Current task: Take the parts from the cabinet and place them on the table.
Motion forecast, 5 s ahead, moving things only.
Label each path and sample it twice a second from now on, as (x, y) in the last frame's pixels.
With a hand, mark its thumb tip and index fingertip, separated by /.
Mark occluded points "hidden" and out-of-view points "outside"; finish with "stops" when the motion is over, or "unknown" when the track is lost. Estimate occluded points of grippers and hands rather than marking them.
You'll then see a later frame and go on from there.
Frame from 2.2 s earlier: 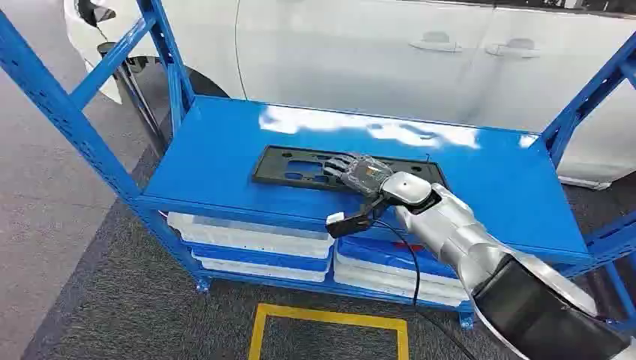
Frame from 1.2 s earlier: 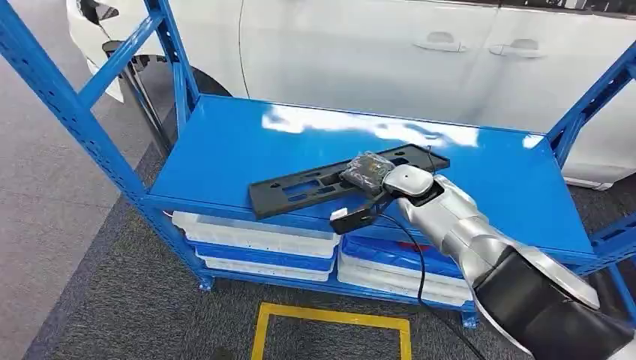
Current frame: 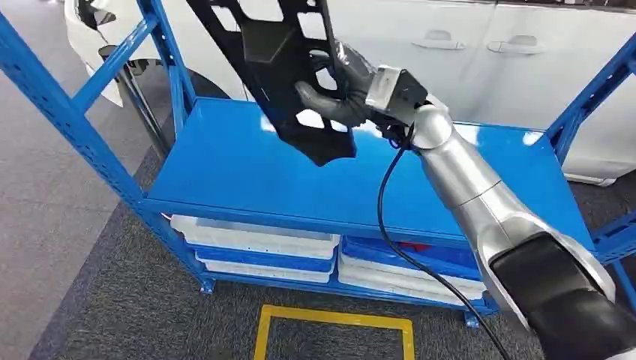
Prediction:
black plastic license plate bracket: (270, 35) (303, 58) (316, 100) (320, 122) (341, 120) (372, 139) (398, 160) (405, 156) (412, 147) (409, 136) (405, 133)
right five-fingered robot hand: (299, 87)/(314, 61) (329, 109)/(346, 82) (341, 163)/(358, 132) (344, 196)/(361, 167) (357, 190)/(377, 163) (374, 207)/(398, 182) (392, 228)/(416, 204) (397, 224)/(421, 200) (401, 214)/(426, 191) (399, 202)/(424, 178) (397, 199)/(422, 175)

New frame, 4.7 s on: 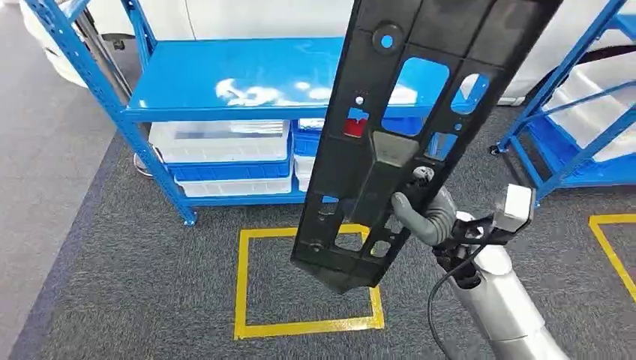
black plastic license plate bracket: (404, 131) (405, 134) (409, 151) (413, 158) (425, 163) (431, 162) (426, 158) (417, 154) (413, 151) (411, 148) (410, 144)
right five-fingered robot hand: (396, 197)/(421, 173) (397, 201)/(422, 177) (401, 212)/(427, 189) (403, 219)/(428, 198) (413, 233)/(439, 211) (418, 231)/(445, 210) (415, 225)/(441, 204) (410, 219)/(435, 198) (407, 214)/(432, 193) (405, 211)/(430, 190) (404, 208)/(429, 187)

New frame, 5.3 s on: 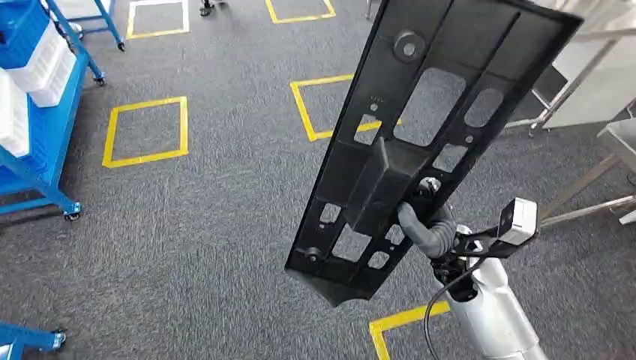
black plastic license plate bracket: (409, 141) (407, 136) (410, 141) (413, 146) (413, 147) (411, 145) (411, 153) (420, 158) (420, 160) (430, 158) (434, 153)
right five-fingered robot hand: (403, 206)/(428, 185) (402, 203)/(426, 181) (404, 207)/(429, 186) (406, 212)/(432, 191) (407, 213)/(433, 192) (406, 211)/(431, 190) (407, 216)/(432, 196) (412, 222)/(438, 203) (412, 225)/(438, 206) (418, 223)/(444, 204) (420, 217)/(446, 198)

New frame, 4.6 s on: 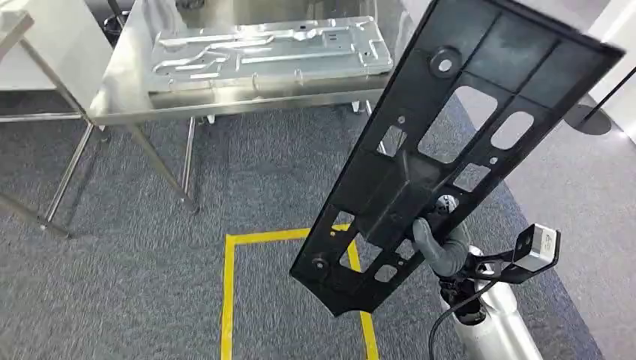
black plastic license plate bracket: (432, 157) (434, 152) (433, 146) (420, 137) (407, 129) (400, 132) (397, 133) (397, 135) (403, 138) (405, 140) (409, 139)
right five-fingered robot hand: (419, 222)/(445, 203) (420, 216)/(446, 197) (420, 209)/(445, 190) (410, 201)/(436, 182) (401, 192)/(426, 173) (397, 193)/(421, 174) (397, 193)/(421, 174) (396, 194)/(420, 176) (402, 199)/(426, 180) stops

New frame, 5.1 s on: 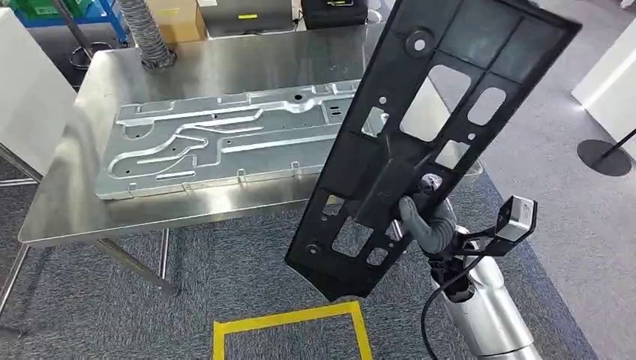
black plastic license plate bracket: (409, 139) (411, 139) (414, 143) (416, 146) (417, 148) (418, 147) (387, 120) (347, 85) (313, 71) (303, 102) (306, 131)
right five-fingered robot hand: (405, 200)/(430, 182) (405, 200)/(430, 182) (408, 203)/(433, 186) (411, 207)/(436, 190) (412, 208)/(438, 192) (412, 208)/(437, 192) (395, 176)/(413, 154) (374, 136)/(382, 107) (349, 107)/(345, 79) (334, 126)/(325, 101) (334, 152)/(324, 128)

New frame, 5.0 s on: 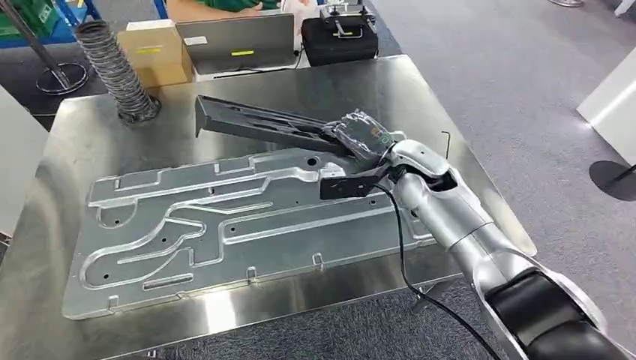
black plastic license plate bracket: (306, 131) (323, 140) (320, 144) (327, 167) (331, 184) (326, 171) (326, 147) (325, 124) (320, 101) (307, 82) (303, 61)
right five-fingered robot hand: (334, 152)/(324, 128) (336, 154)/(329, 133) (328, 156)/(319, 135) (336, 173)/(312, 136) (343, 186)/(309, 138) (346, 182)/(317, 139) (344, 177)/(315, 139) (343, 171)/(314, 139) (343, 165)/(313, 136) (352, 171)/(325, 143) (344, 173)/(314, 145)

